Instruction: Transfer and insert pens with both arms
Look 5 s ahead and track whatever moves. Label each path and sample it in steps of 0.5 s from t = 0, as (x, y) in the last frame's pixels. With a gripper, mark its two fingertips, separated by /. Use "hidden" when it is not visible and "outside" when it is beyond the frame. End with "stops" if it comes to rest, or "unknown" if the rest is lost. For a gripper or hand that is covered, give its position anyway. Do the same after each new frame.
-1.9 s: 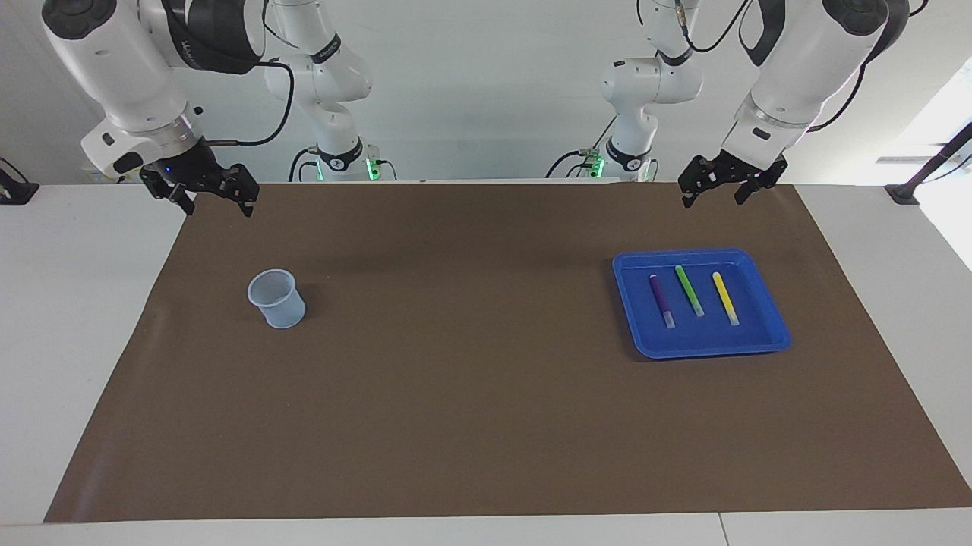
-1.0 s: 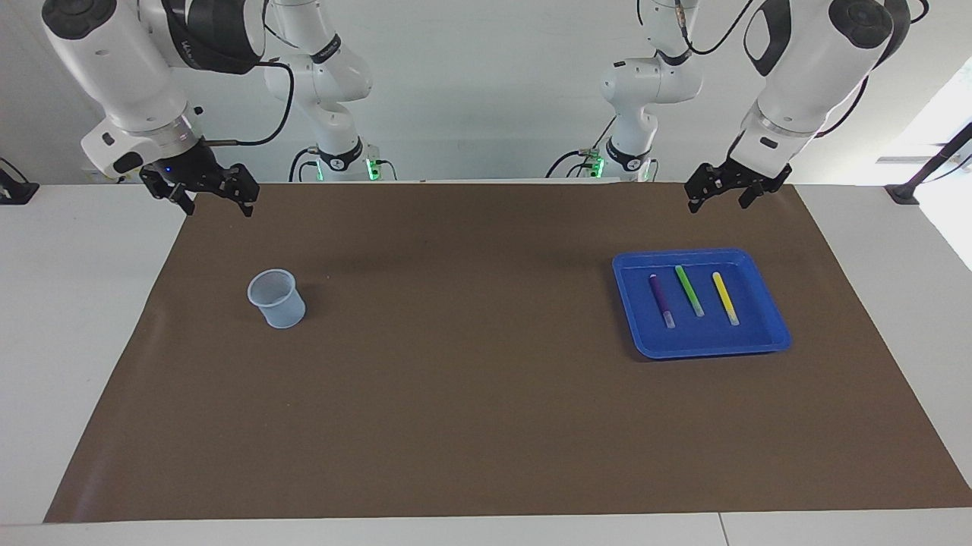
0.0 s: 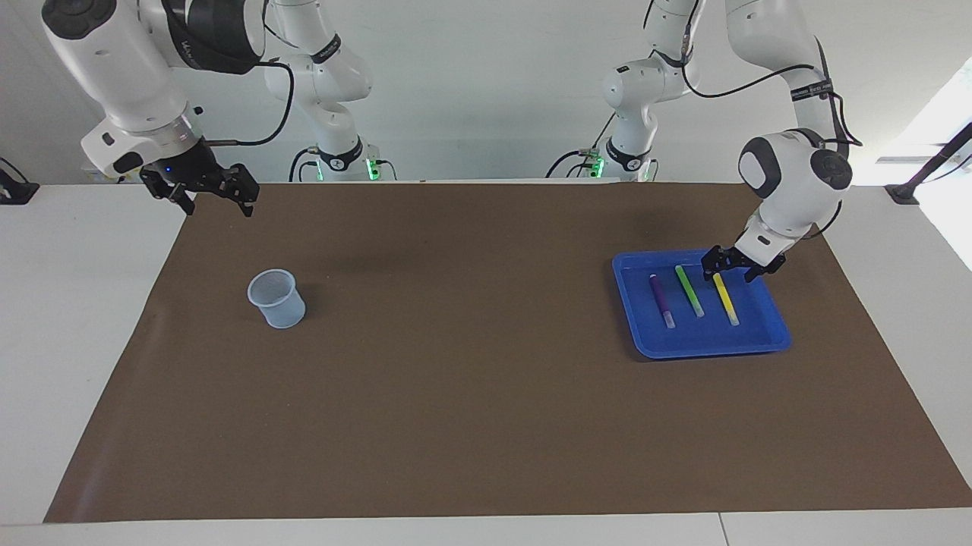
yellow pen: (726, 299) (726, 299) (726, 299) (725, 299) (724, 298) (727, 295) (706, 270) (627, 237) (537, 217) (497, 210) (470, 205)
robot's left gripper: (706, 279)/(744, 280) (702, 293)/(733, 295) (705, 296)/(733, 298) (712, 299)/(730, 300) (718, 301)/(725, 301) (721, 297)/(729, 298) (705, 274)/(713, 272) (623, 243)/(627, 238) (533, 225)/(534, 218) (480, 214)/(480, 207) (468, 214)/(467, 207)
robot's right gripper: (193, 211)/(248, 213) (193, 211)/(248, 213) (193, 211)/(248, 213) (193, 211)/(248, 213) (193, 211)/(248, 213) (193, 211)/(247, 213) (196, 210)/(250, 212) (237, 214)/(286, 206) (318, 210)/(353, 195) (396, 199)/(431, 183) (430, 210)/(465, 194)

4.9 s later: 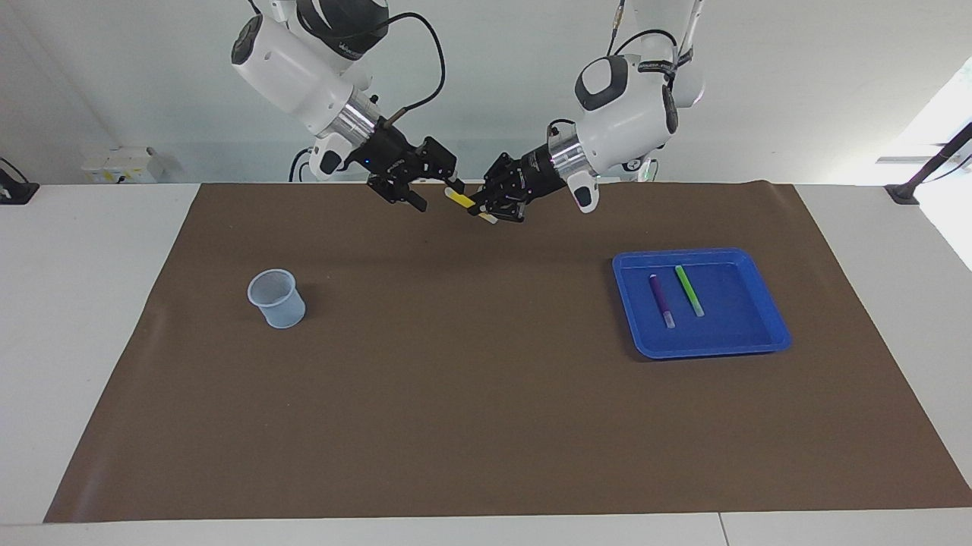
yellow pen: (471, 205) (467, 208) (467, 208) (464, 210) (420, 220) (319, 237) (264, 260) (264, 277) (271, 289) (281, 307) (281, 308)
robot's left gripper: (469, 213)/(468, 206) (466, 216)/(464, 208) (467, 218)/(465, 210) (467, 217)/(465, 210) (476, 229)/(468, 197) (504, 245)/(494, 206) (535, 249)/(537, 215) (613, 254)/(633, 229) (677, 266)/(715, 259) (684, 291)/(723, 291) (679, 299)/(709, 300)
robot's right gripper: (426, 208)/(461, 191) (445, 207)/(475, 192) (453, 208)/(468, 200) (453, 207)/(460, 204) (408, 218)/(416, 214) (299, 230)/(309, 226) (252, 261)/(261, 257) (256, 277)/(264, 274) (250, 280)/(276, 269) (267, 272)/(310, 249) (350, 252)/(387, 235)

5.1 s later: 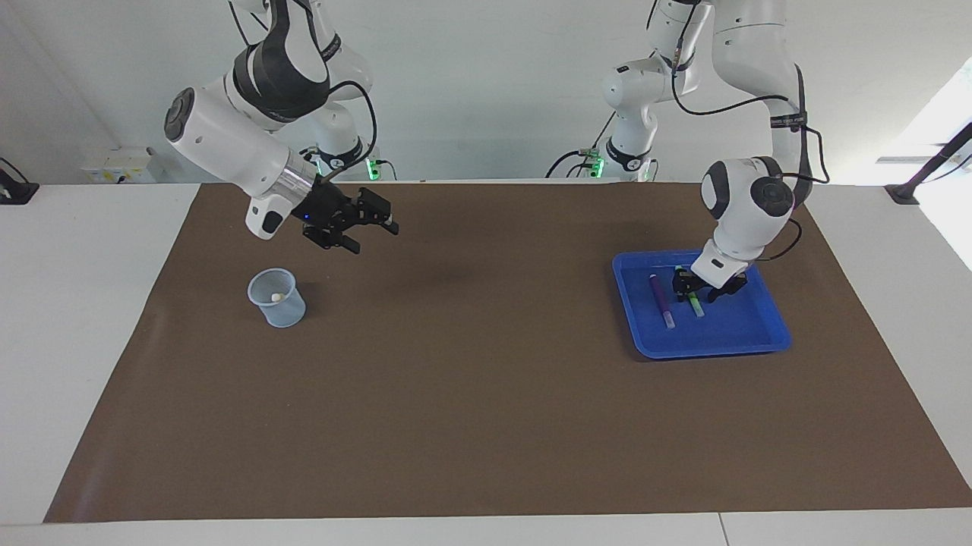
green pen: (690, 291) (694, 291) (699, 286) (696, 268) (625, 246) (539, 236) (493, 233) (489, 233) (486, 232) (474, 234) (416, 239)
robot's left gripper: (679, 299)/(708, 300) (690, 302)/(697, 302) (693, 300)/(700, 300) (704, 280)/(710, 279) (626, 255)/(630, 251) (538, 252)/(538, 245) (504, 243)/(502, 236) (495, 243)/(493, 236) (495, 244)/(493, 237) (495, 245)/(492, 236) (514, 257)/(510, 222)
robot's right gripper: (360, 249)/(396, 232) (385, 241)/(419, 225) (393, 237)/(426, 221) (403, 234)/(436, 220) (419, 233)/(452, 221) (436, 234)/(468, 220) (444, 235)/(477, 220) (464, 232)/(494, 218) (475, 231)/(486, 226) (473, 232)/(480, 229) (407, 236)/(415, 232)

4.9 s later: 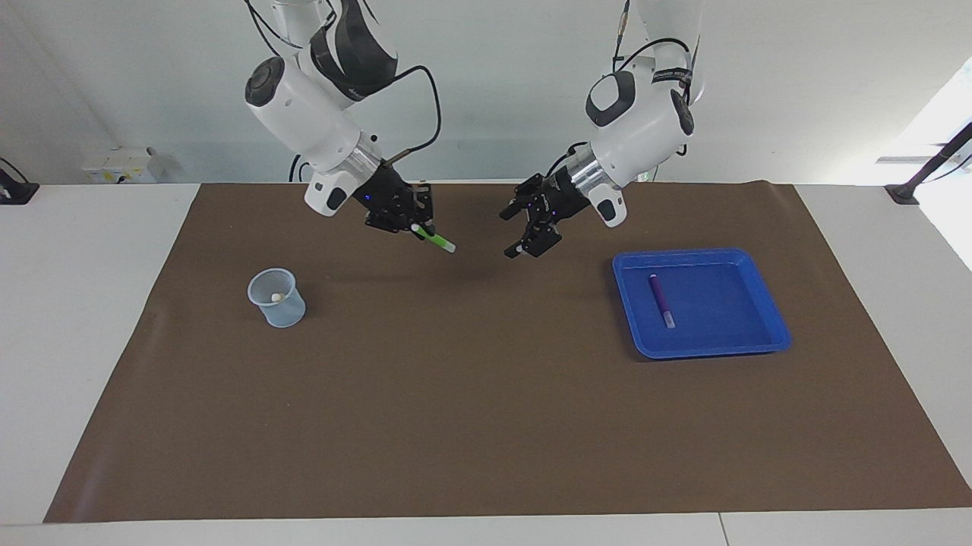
green pen: (434, 238) (293, 242) (276, 269) (277, 287) (279, 296) (278, 303) stops
purple pen: (662, 300) (662, 300) (662, 300) (662, 300) (662, 300) (662, 300) (662, 300) (662, 300) (669, 299) (672, 286) (647, 266)
robot's left gripper: (507, 255)/(502, 222) (570, 263)/(581, 233) (614, 269)/(644, 252) (644, 294)/(683, 295) (642, 308)/(682, 313) (644, 312)/(679, 317) (657, 317)/(665, 318) (658, 317)/(665, 317) (666, 314)/(673, 315) (672, 304)/(680, 305) (653, 284)/(660, 283)
robot's right gripper: (423, 236)/(431, 233) (284, 242)/(292, 237) (260, 269)/(269, 264) (263, 275)/(271, 271) (249, 281)/(289, 258) (309, 267)/(348, 243) (379, 237)/(415, 219) (399, 226)/(436, 209) (399, 226)/(436, 210) (410, 224)/(445, 207) (422, 218)/(457, 204)

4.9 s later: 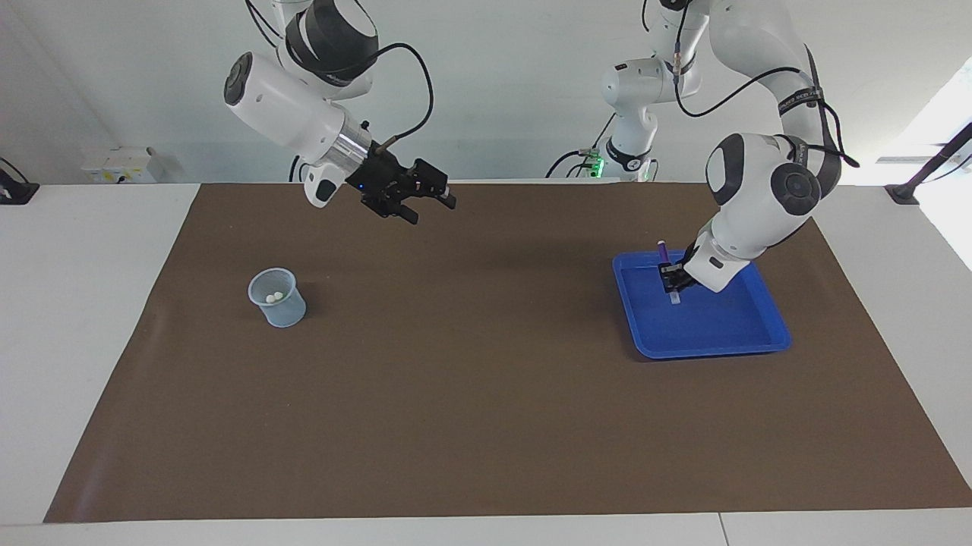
purple pen: (668, 271) (588, 252) (536, 250) (501, 242) (488, 235) (486, 234) (486, 234) (420, 227) (318, 230) (270, 248) (270, 266)
robot's left gripper: (666, 289)/(673, 289) (596, 268)/(600, 263) (548, 265)/(548, 258) (505, 253)/(504, 246) (502, 249)/(500, 241) (499, 246)/(497, 239) (496, 249)/(492, 228) (503, 254)/(495, 215) (538, 262)/(542, 228) (628, 255)/(651, 230) (661, 226)/(702, 213)
robot's right gripper: (418, 220)/(453, 206) (424, 224)/(459, 210) (439, 229)/(475, 215) (456, 230)/(492, 215) (460, 233)/(489, 222) (472, 233)/(479, 230) (471, 233)/(478, 230) (422, 228)/(430, 225) (304, 236)/(313, 231) (258, 260)/(266, 255) (266, 273)/(274, 268)

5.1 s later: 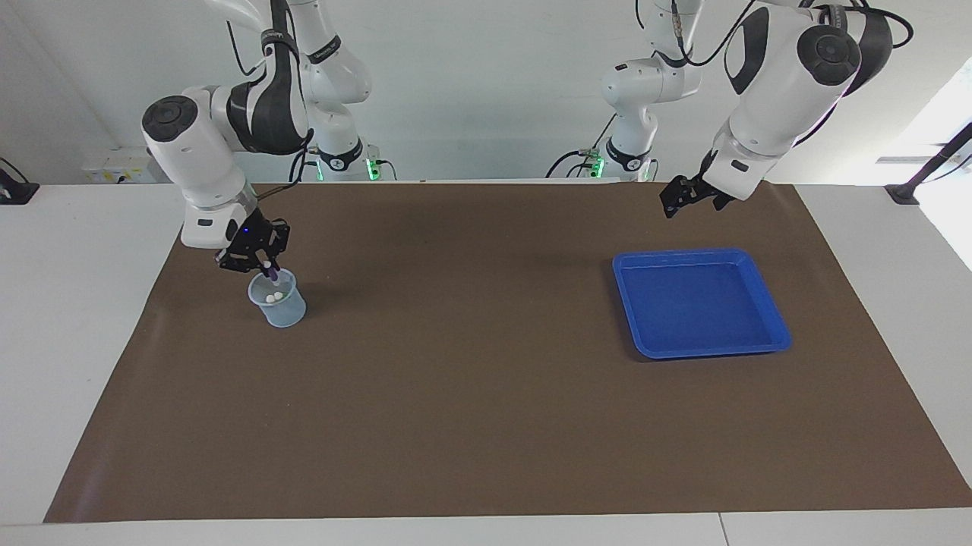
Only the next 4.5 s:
purple pen: (270, 271) (281, 296) stops
robot's left gripper: (668, 214)/(713, 206) (662, 208)/(710, 205) (672, 202)/(721, 199) (674, 200)/(723, 196) stops
robot's right gripper: (268, 274)/(276, 269) (251, 279)/(288, 257) (234, 261)/(281, 238) (211, 214)/(264, 199) (225, 212)/(277, 206) (223, 216)/(274, 211) (219, 216)/(271, 211) (213, 215)/(265, 211) (212, 216)/(264, 213) (197, 217)/(251, 214)

